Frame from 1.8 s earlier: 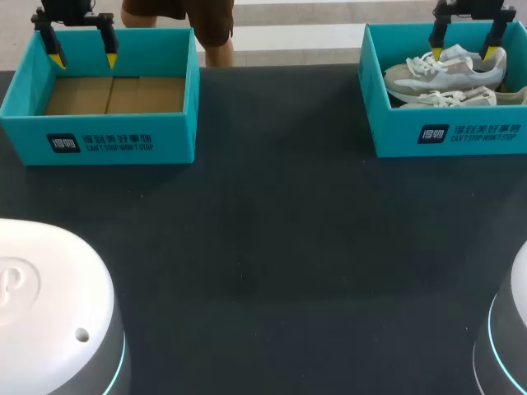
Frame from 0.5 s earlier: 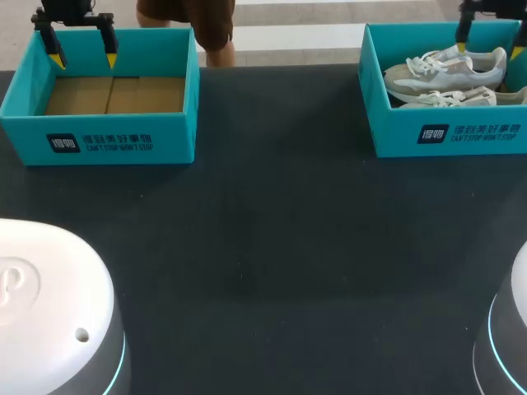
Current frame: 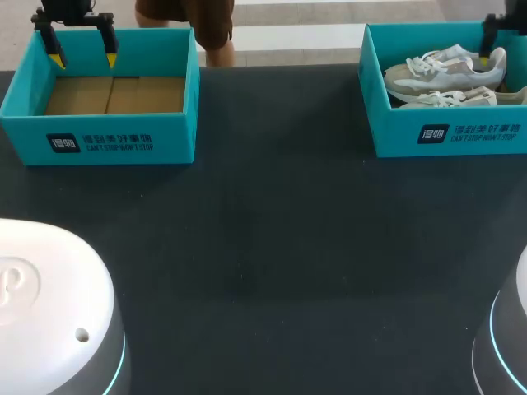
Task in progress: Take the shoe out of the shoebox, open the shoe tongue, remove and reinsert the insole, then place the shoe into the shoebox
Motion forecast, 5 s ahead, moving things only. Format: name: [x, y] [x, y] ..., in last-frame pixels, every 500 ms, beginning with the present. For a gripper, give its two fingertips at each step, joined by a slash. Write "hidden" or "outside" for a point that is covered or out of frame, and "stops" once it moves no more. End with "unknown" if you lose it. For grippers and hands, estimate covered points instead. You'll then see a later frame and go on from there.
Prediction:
white sneaker: [466, 110] [466, 110] [466, 110] [466, 110] [464, 92] [462, 73] [457, 54] [453, 35] [418, 49] [395, 77] [364, 113]
robot's right gripper: [486, 71]/outside [507, 91]/outside [515, 100]/outside [513, 114]/outside [524, 103]/outside outside outside outside [499, 53]/[505, 52] [474, 97]/[480, 96] [473, 101]/[479, 100]

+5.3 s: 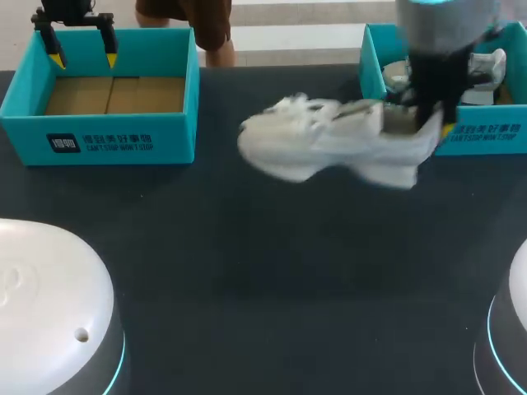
white sneaker: [339, 141] [290, 214] [280, 244] [277, 260] stops
black and blue insole: hidden [292, 216] [282, 245] [278, 260] stops
robot's right gripper: [434, 137]/[440, 136] [379, 203]/[385, 201] [362, 234]/[366, 232] [354, 248]/[358, 247] [331, 248]/[361, 237] [320, 235]/[360, 207] [323, 240]/[352, 203] [327, 255]/[342, 216] [341, 258]/[341, 217] [346, 251]/[346, 208] [365, 256]/[360, 215]

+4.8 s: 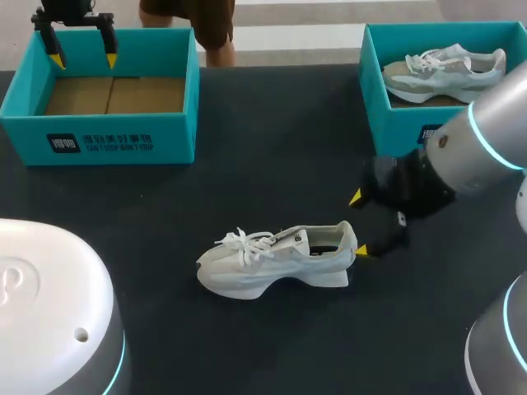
robot's left gripper: [68, 69]/[111, 68] [68, 69]/[111, 68] [68, 69]/[111, 68] [68, 69]/[111, 68] [68, 69]/[111, 68] [68, 69]/[111, 68] [68, 69]/[111, 68] [68, 69]/[111, 68] [68, 69]/[111, 68] [101, 76]/[145, 71] [134, 90]/[180, 89]
robot's right gripper: [357, 256]/[354, 213] [369, 259]/[364, 218] [366, 268]/[362, 228] [361, 270]/[357, 231] [363, 273]/[360, 234] [346, 281]/[344, 243] [332, 284]/[330, 246] [319, 279]/[319, 248] stops

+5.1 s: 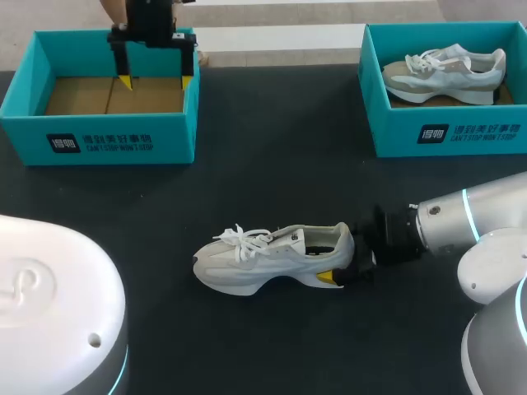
robot's left gripper: [134, 90]/[180, 89] [154, 111]/[201, 109] [197, 172]/[245, 168] [225, 210]/[273, 208] [249, 225]/[296, 228] [264, 234]/[309, 239] [252, 245]/[296, 253] [242, 246]/[277, 250] [244, 246]/[247, 246] [220, 258]/[222, 257] [191, 268]/[219, 267]

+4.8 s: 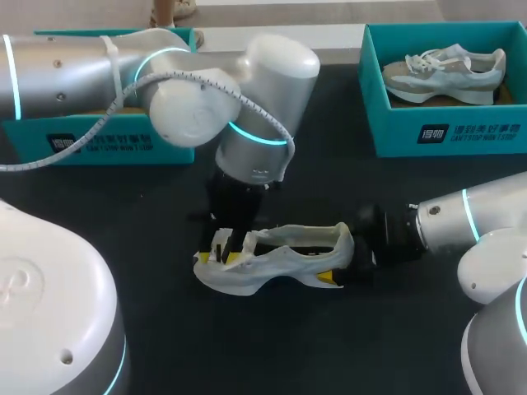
robot's left gripper: [205, 264]/[221, 264] [179, 265]/[222, 263] [187, 226]/[235, 235] [227, 195]/[254, 209] [264, 192]/[264, 193] [276, 206]/[276, 206] [294, 237]/[293, 237] [303, 252]/[303, 252] [303, 266]/[303, 267] [300, 261]/[296, 276] [300, 267]/[299, 270]

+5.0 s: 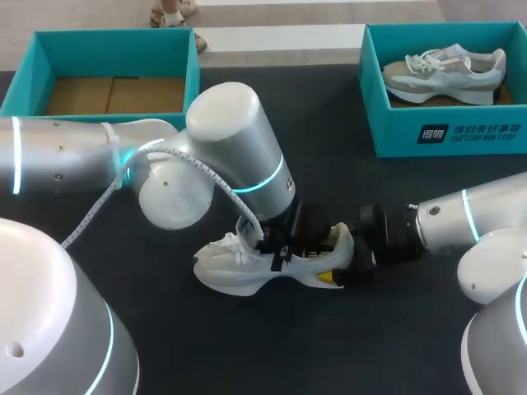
black and blue insole: [275, 262] [276, 259] [279, 251] [283, 243] [288, 238] [296, 238] [301, 238] [301, 238] [301, 236] [309, 225] [330, 179]
robot's left gripper: [300, 267]/[299, 270] [297, 265]/[297, 267] [291, 250]/[291, 252] [288, 239]/[287, 240] [301, 233]/[301, 234] [317, 233]/[314, 241] [316, 223]/[312, 244] [317, 222]/[316, 247] [319, 230]/[320, 246] [327, 229]/[327, 232] [345, 175]/[345, 177]

